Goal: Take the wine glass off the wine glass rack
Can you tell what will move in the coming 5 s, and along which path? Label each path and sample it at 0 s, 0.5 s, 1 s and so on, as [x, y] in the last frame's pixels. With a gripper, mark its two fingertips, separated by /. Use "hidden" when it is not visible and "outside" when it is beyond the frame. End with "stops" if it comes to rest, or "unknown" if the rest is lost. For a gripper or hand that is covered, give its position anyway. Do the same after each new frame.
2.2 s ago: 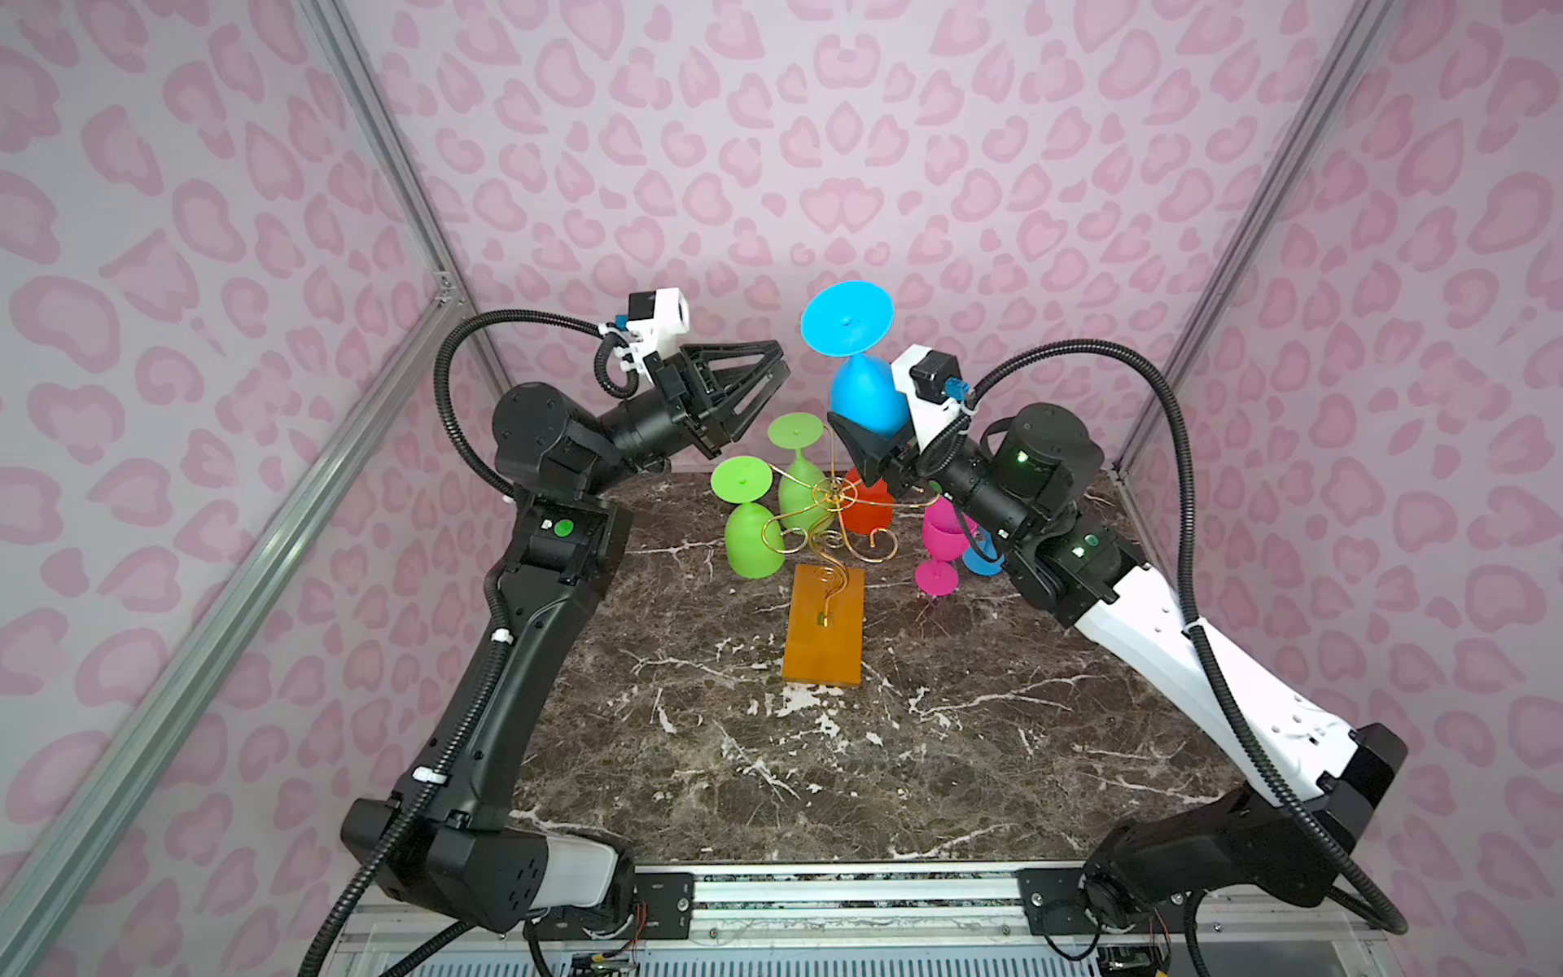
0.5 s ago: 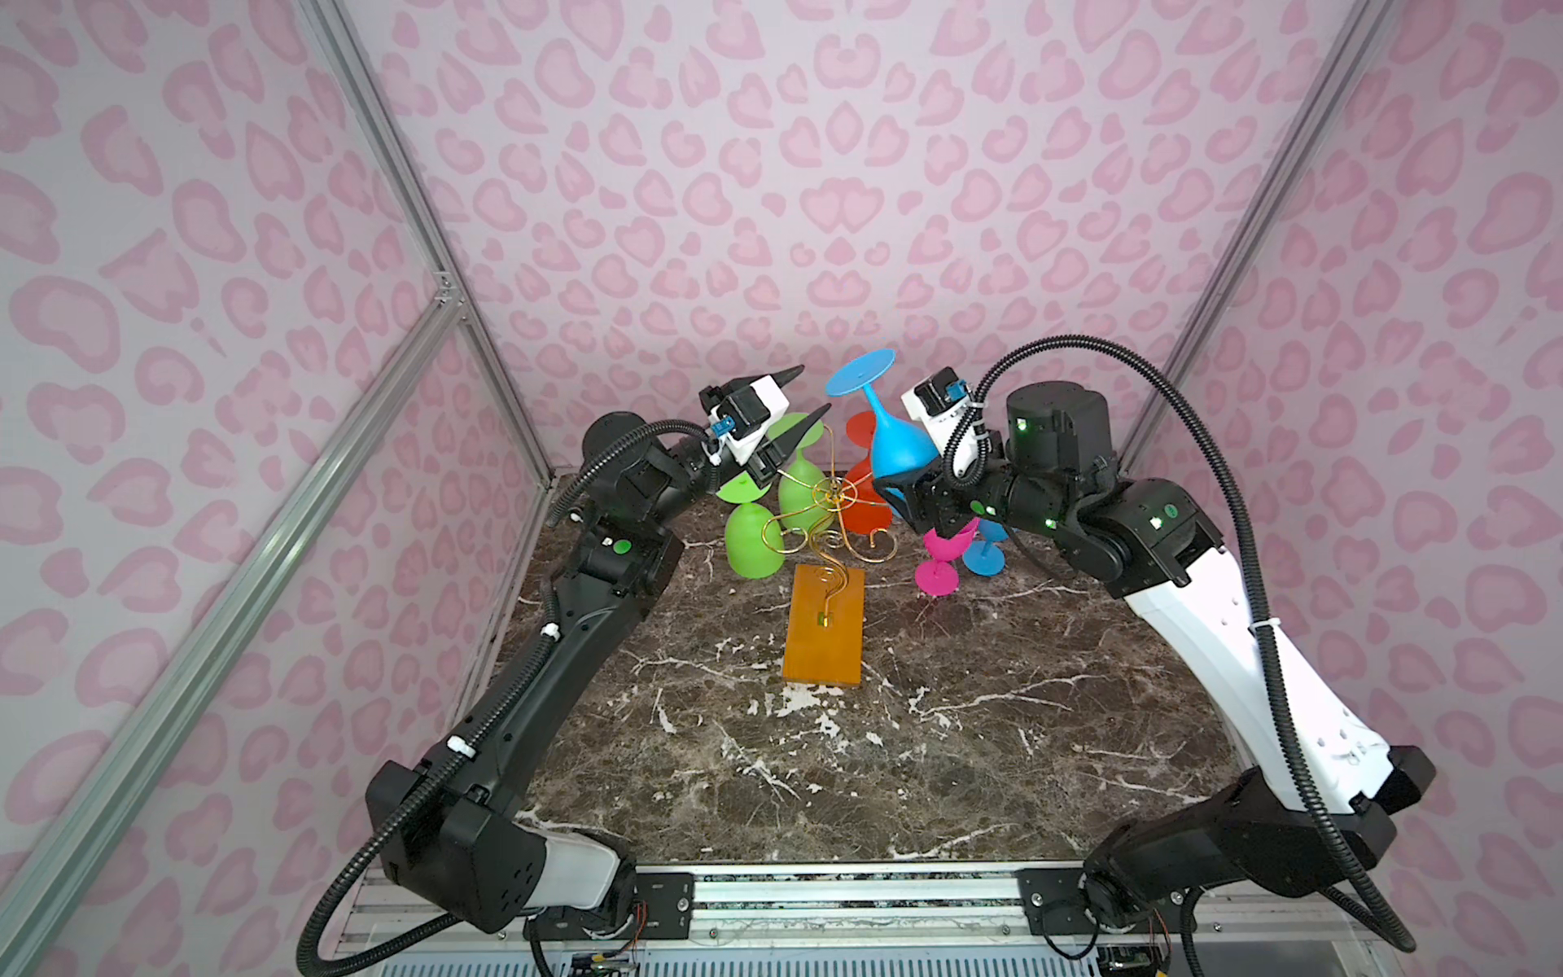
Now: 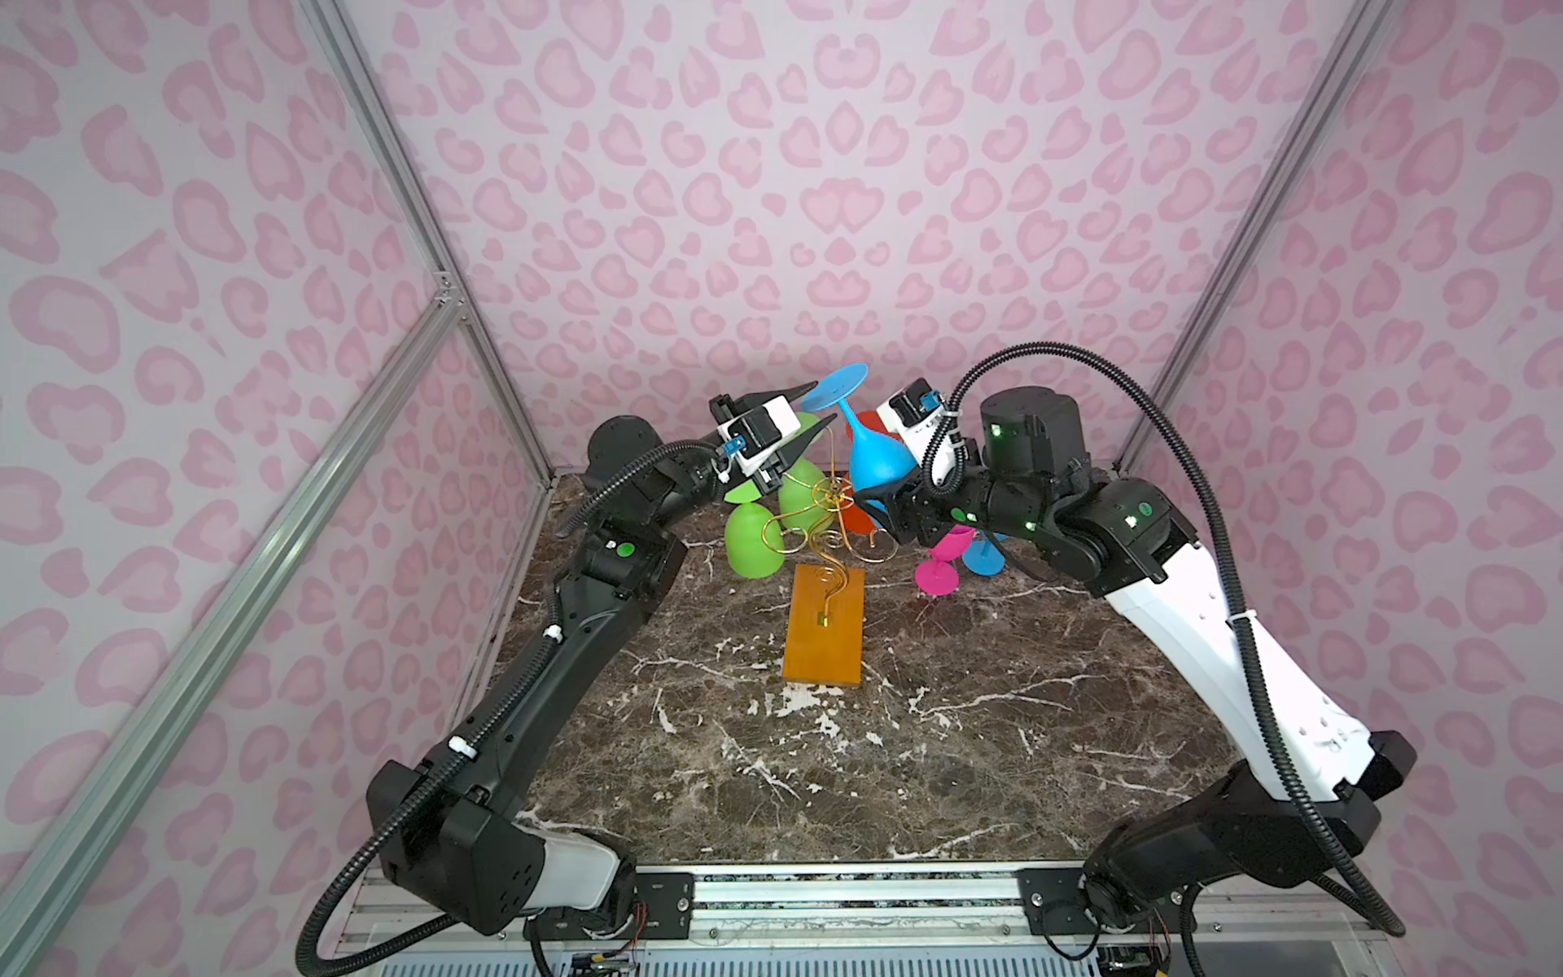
blue wine glass: [869, 449] [867, 454] [874, 444] [868, 441] [862, 437] [857, 435] [863, 436] [940, 419] [1109, 469] [1055, 565] [1045, 602]
robot's left gripper: [818, 385]/[835, 415] [820, 398]/[824, 406] [812, 388]/[814, 391] [772, 381]/[775, 383] [771, 393]/[773, 395] [773, 395]/[775, 397] [767, 396]/[780, 406] [700, 387]/[754, 409] [577, 455]/[652, 448] [562, 494]/[634, 482] [574, 511]/[647, 506]
robot's right gripper: [857, 497]/[895, 462] [848, 504]/[886, 469] [854, 509]/[906, 462] [936, 520]/[981, 478] [927, 477]/[961, 452] [898, 449]/[916, 438] [894, 445]/[895, 444] [983, 423]/[985, 422] [1148, 485]/[1151, 485] [1092, 572]/[1095, 572] [1077, 605]/[1080, 605]

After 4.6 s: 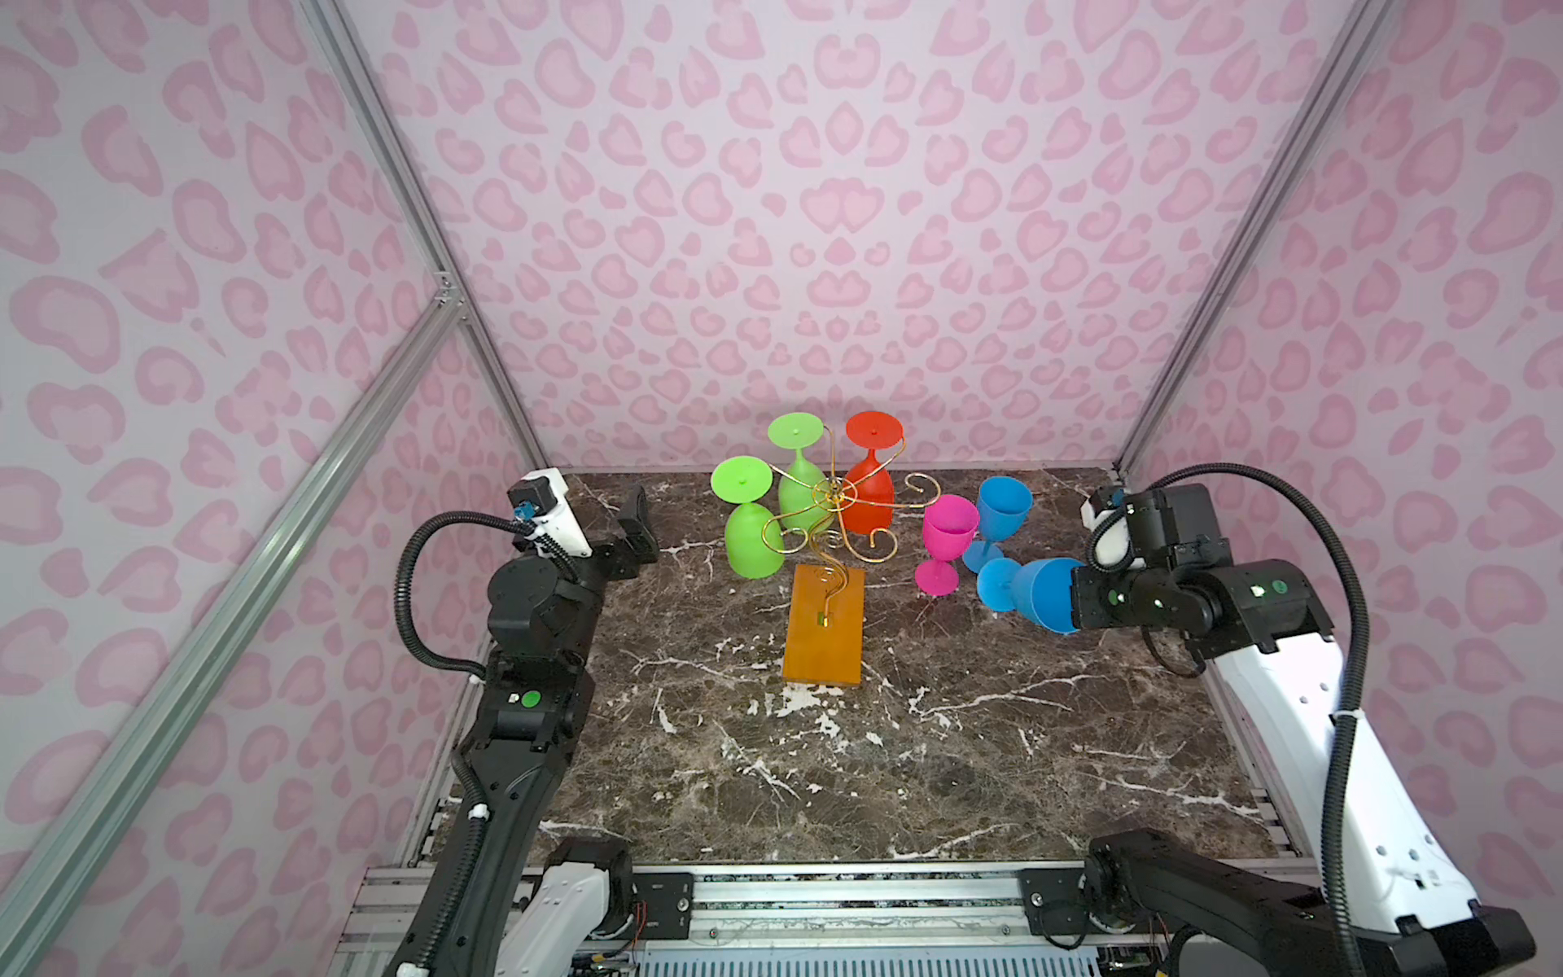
blue wine glass: [1040, 591] [1049, 599] [1061, 575] [1057, 551] stops
robot's left gripper: [567, 498]/[639, 488] [574, 514]/[646, 509] [570, 515]/[644, 510] [574, 516]/[646, 512] [575, 520]/[646, 514] [575, 521]/[646, 515] [574, 521]/[645, 516] [591, 512]/[655, 503] [664, 491]/[692, 482] [715, 497]/[728, 484] [729, 500]/[739, 488]
robot's right gripper: [1079, 593]/[1082, 592] [1081, 591]/[1083, 591] [1097, 574]/[1100, 574] [1092, 545]/[1094, 545] [1086, 540]/[1089, 540] [1080, 531]/[1090, 532] [1085, 499]/[1103, 501] [1045, 508]/[1088, 514] [1040, 503]/[1099, 506] [1012, 501]/[1070, 497] [1010, 504]/[1067, 499]

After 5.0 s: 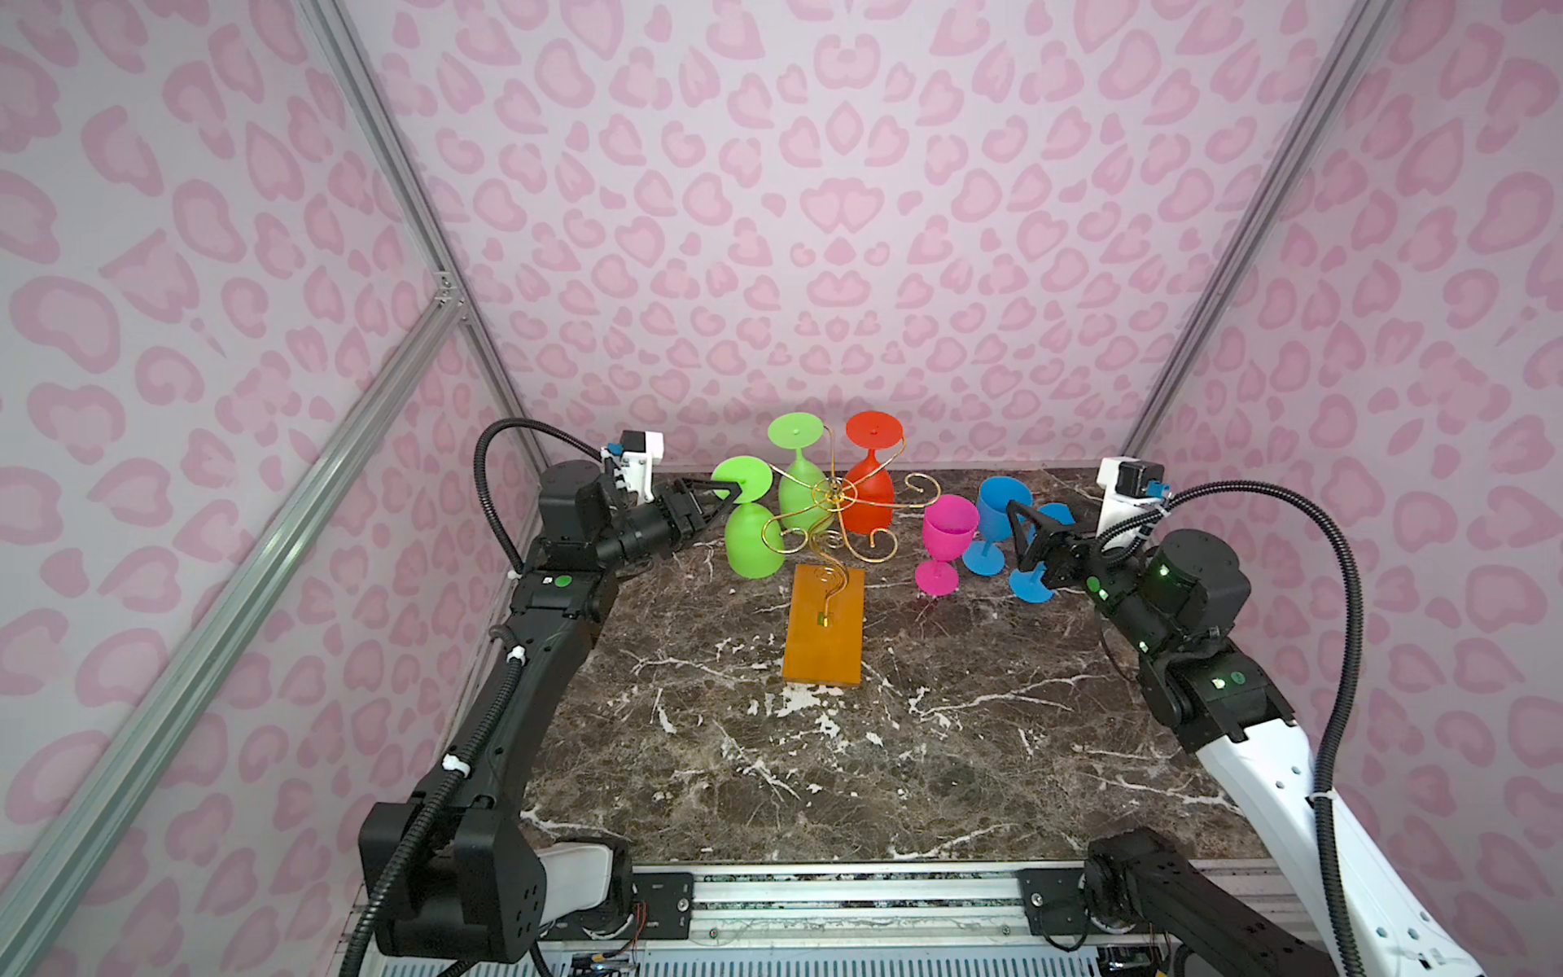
green wine glass: [750, 523] [750, 523] [740, 513] [737, 503] [739, 498] [741, 493] [745, 487] [757, 487] [764, 498] [762, 515] [711, 480]
robot's left gripper: [729, 500]/[739, 488] [735, 494]/[741, 484] [737, 488]/[739, 484] [736, 485]/[737, 483] [735, 483]/[735, 481] [734, 473]/[735, 471] [740, 465]/[741, 463] [754, 463]/[755, 461] [759, 477]/[759, 475] [757, 497]/[758, 495] [739, 507]/[740, 506]

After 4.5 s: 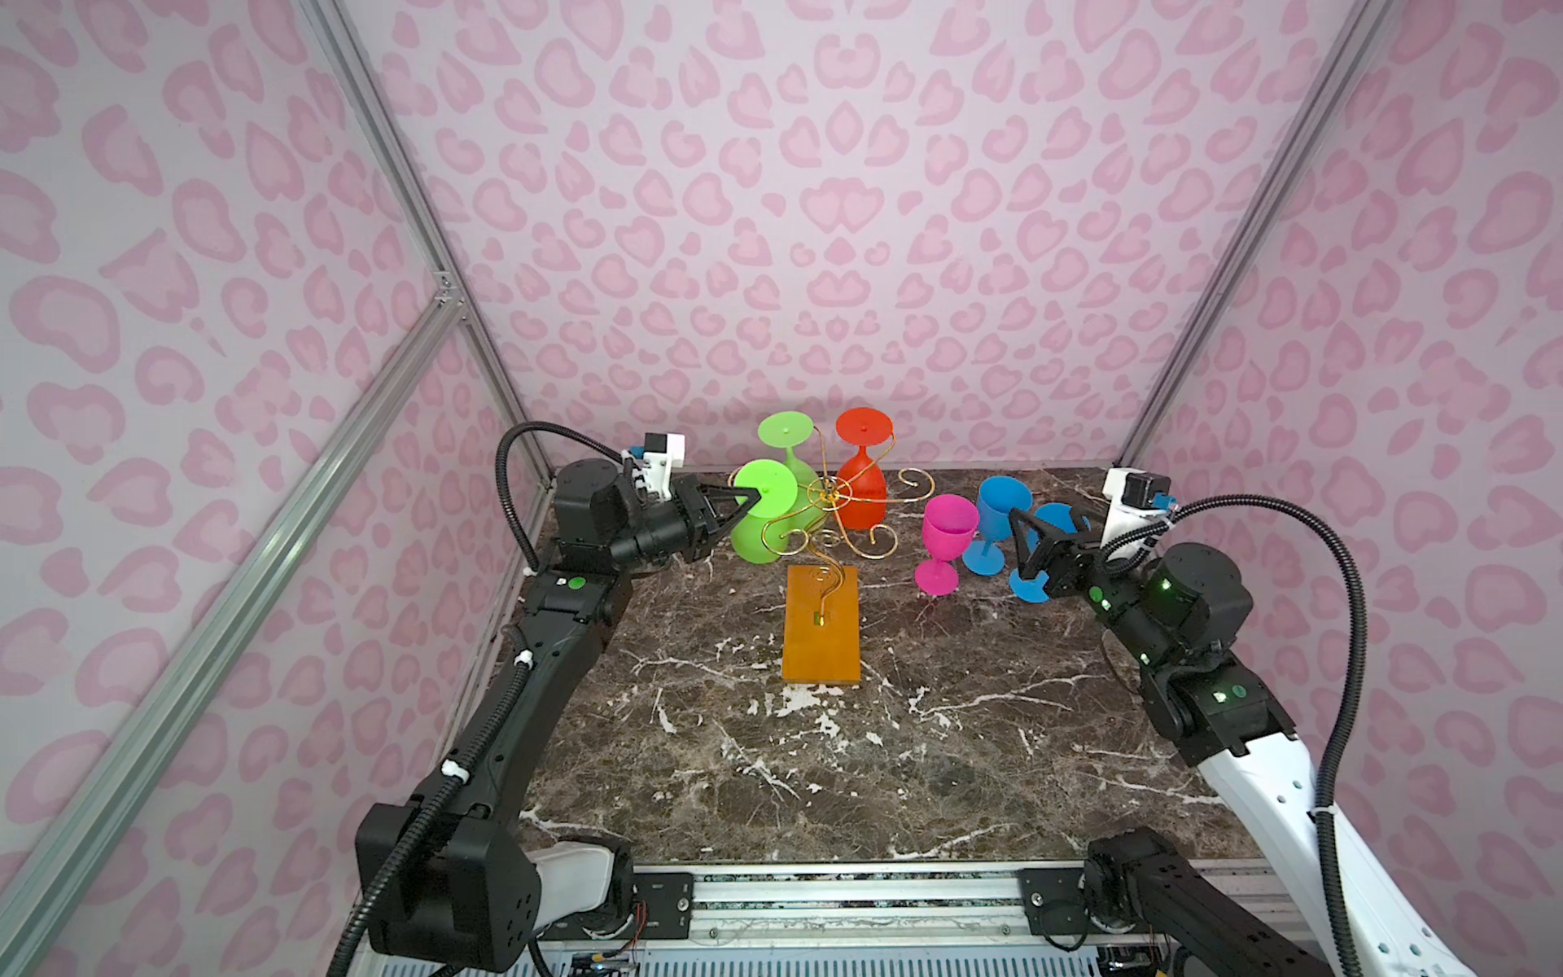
green wine glass: [762, 515] [711, 480] [661, 445] [611, 410] [694, 369] [781, 385] [828, 390] [849, 389] [864, 388] [883, 384] [952, 371]
robot's left gripper: [757, 497]/[758, 495] [739, 507]/[740, 505] [675, 509]/[676, 507] [601, 400]/[602, 398] [671, 355]/[671, 353] [751, 365]/[751, 363] [813, 378]/[812, 376] [824, 376]/[823, 374] stops
robot's right gripper: [1012, 512]/[1069, 509] [1010, 512]/[1067, 510] [1009, 512]/[1066, 510] [1010, 509]/[1067, 505] [978, 475]/[1034, 454] [884, 484]/[940, 428] [857, 459]/[916, 395] [832, 436]/[889, 376] [835, 415]/[894, 362] [846, 423]/[896, 379] [927, 402]/[980, 372]

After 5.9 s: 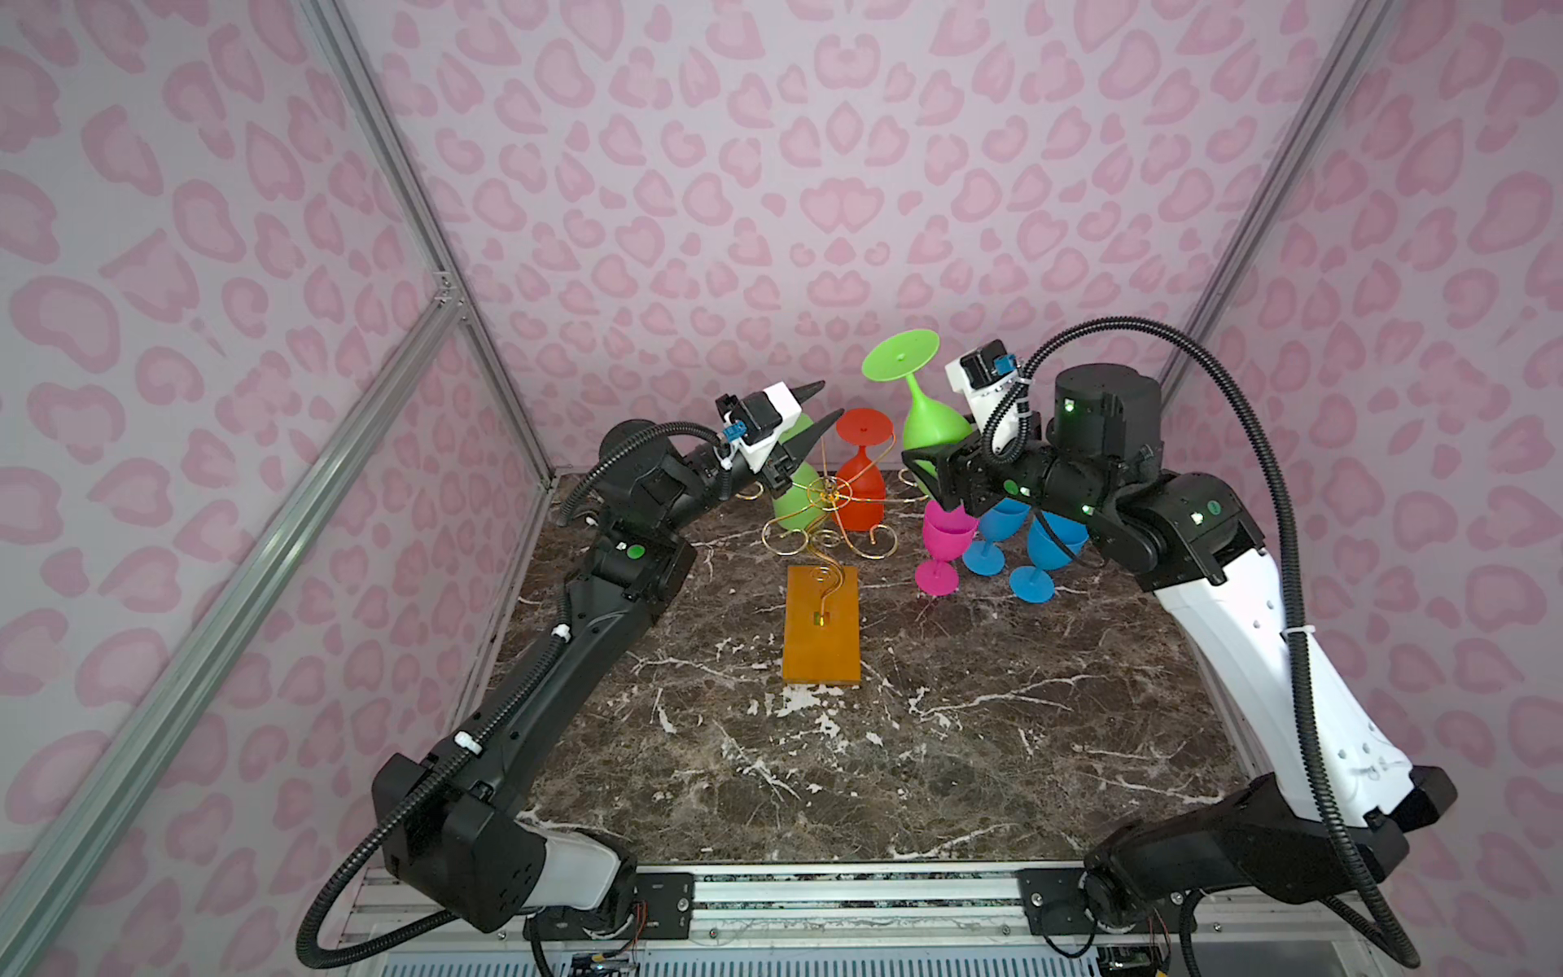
green wine glass: [926, 413] [894, 437] [886, 445] [884, 446] [892, 438] [883, 430] [873, 421] [895, 412] [936, 402] [978, 393] [1027, 488]
robot's left gripper: [823, 384]/[841, 410] [830, 385]/[846, 413] [834, 396]/[844, 415] [831, 398]/[834, 402] [798, 378]/[801, 381] [781, 383]/[783, 384] [781, 383]/[783, 385] [781, 383]/[783, 385] [778, 382]/[785, 386] [737, 377]/[780, 396] [632, 388]/[694, 395]
robot's right gripper: [906, 456]/[950, 426] [879, 482]/[921, 449] [865, 493]/[905, 460] [865, 493]/[911, 456] [931, 482]/[984, 442] [985, 453]/[1013, 441] [937, 445]/[957, 435] [916, 427]/[933, 422] [905, 424]/[907, 423] [991, 400]/[992, 399] [1123, 486]/[1126, 486]

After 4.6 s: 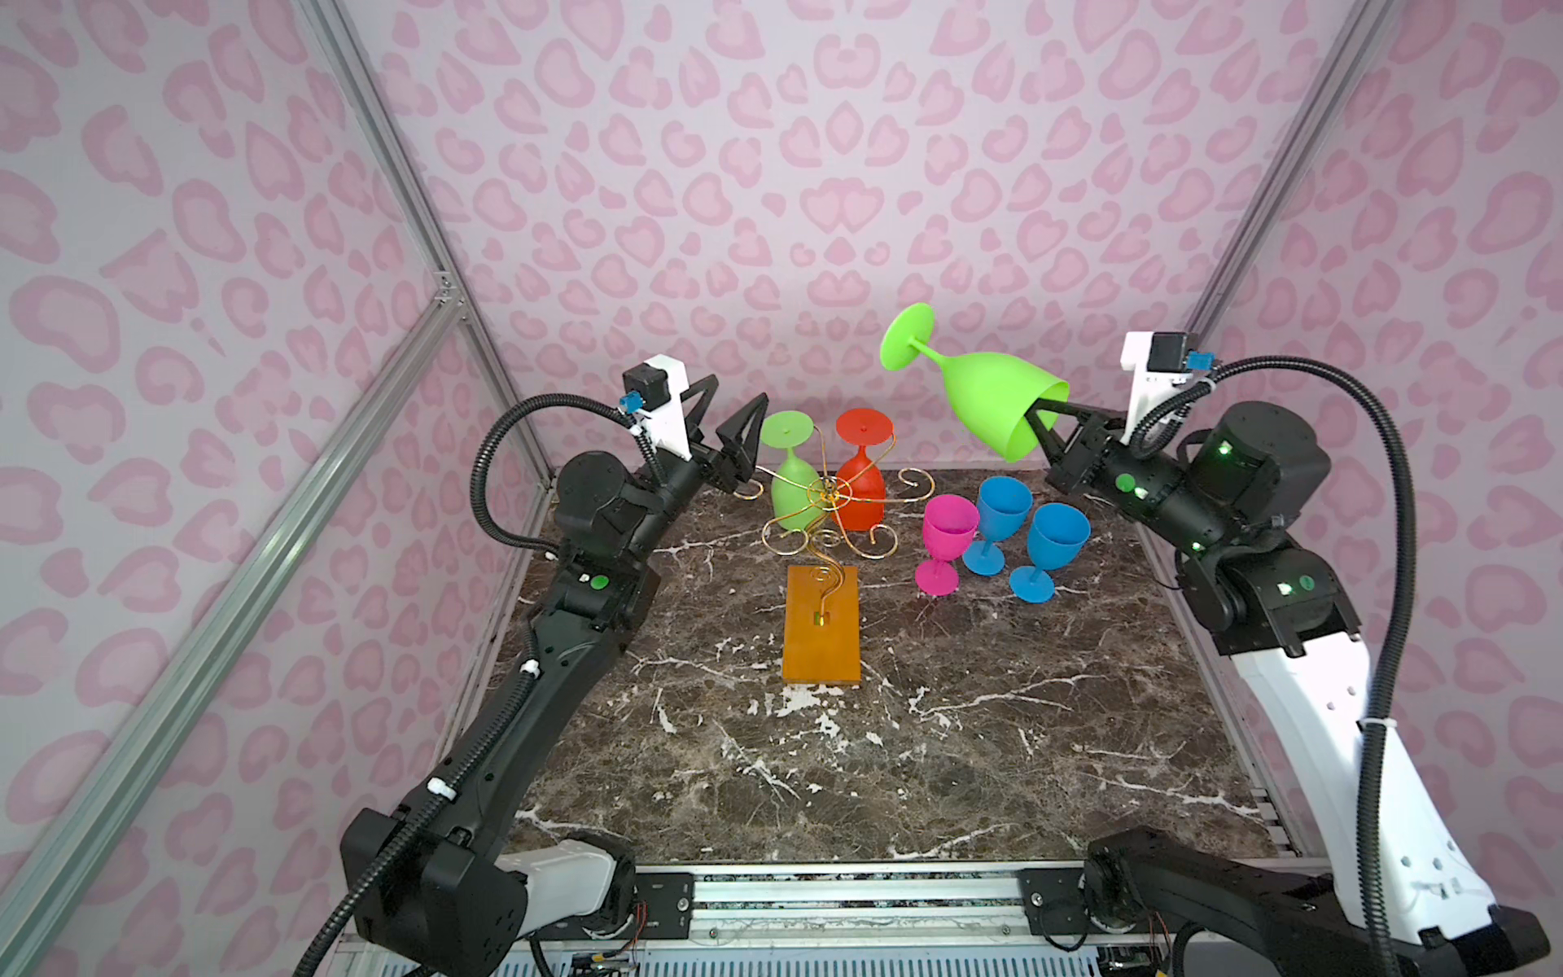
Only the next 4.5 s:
green wine glass: [987, 391] [1037, 513] [1082, 614] [1108, 623] [1124, 596] [1118, 564] [1111, 557] [1101, 564] stops
robot's left gripper: [717, 378]/[765, 397] [615, 403]/[676, 405] [580, 447]/[649, 445] [572, 455]/[645, 453] stops
robot's right gripper: [1024, 403]/[1025, 403] [1132, 516]/[1135, 516] [1120, 631]/[1123, 632] [1139, 630]/[1142, 630] [1160, 598]/[1162, 599] [1155, 564]/[1158, 565] [1143, 562]/[1146, 562] [1137, 567]/[1140, 568] [1138, 561]/[1151, 564] [1147, 534]/[1175, 544]

